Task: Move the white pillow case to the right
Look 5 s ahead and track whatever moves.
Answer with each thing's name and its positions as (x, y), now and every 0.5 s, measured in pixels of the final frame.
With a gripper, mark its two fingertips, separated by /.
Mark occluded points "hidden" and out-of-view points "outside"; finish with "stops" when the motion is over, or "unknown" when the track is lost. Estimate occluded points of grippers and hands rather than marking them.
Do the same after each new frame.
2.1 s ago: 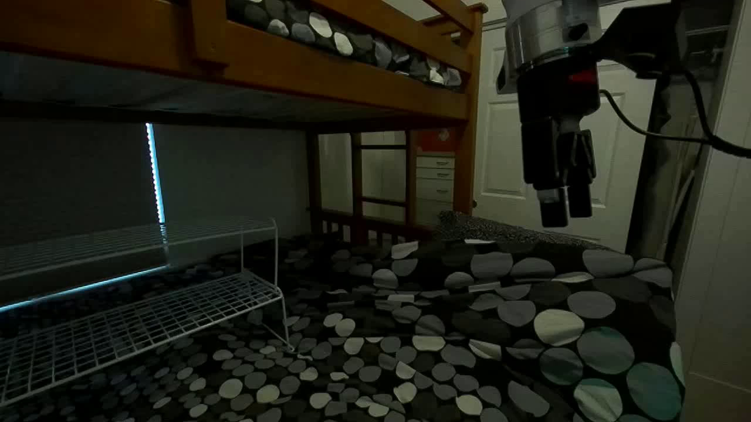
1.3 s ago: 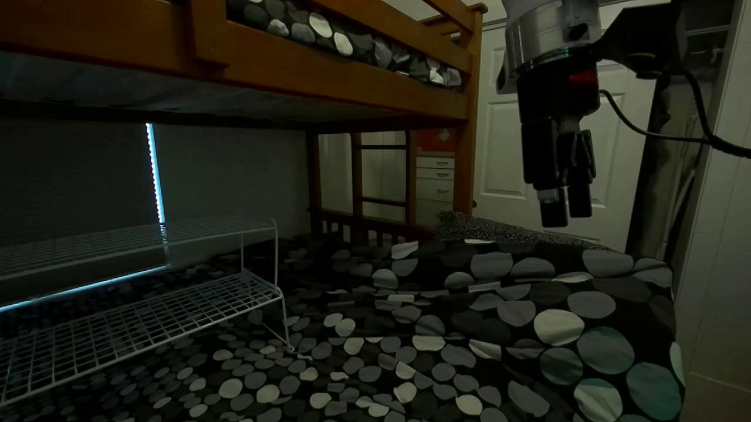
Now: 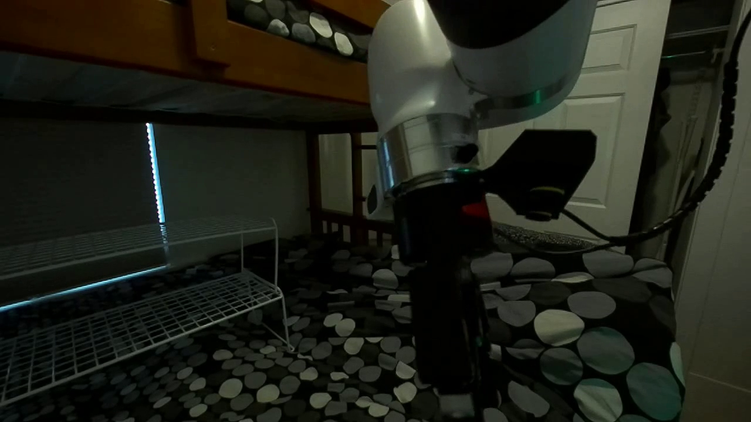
gripper: (485, 403)/outside outside outside outside outside outside outside outside outside outside outside

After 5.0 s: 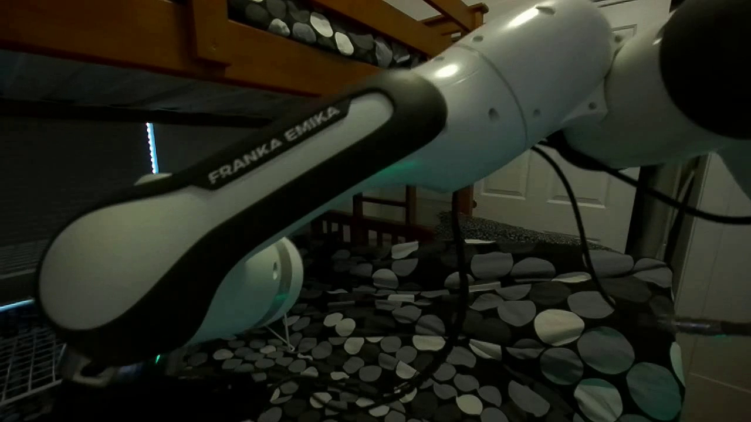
white pillow case: hidden (240, 411) (335, 385) (336, 384) (362, 342) (415, 293) (433, 275) (451, 277) (459, 299) (462, 309) (464, 313)
gripper: outside (211, 382)/(208, 383) (319, 290)/(317, 291) (313, 300)/(311, 301) (349, 258)/(347, 258) (406, 217)/(404, 218) (438, 207)/(437, 207) (459, 214)/(457, 214) (483, 245)/(481, 245) (478, 259)/(457, 260) (436, 255)/(397, 262)

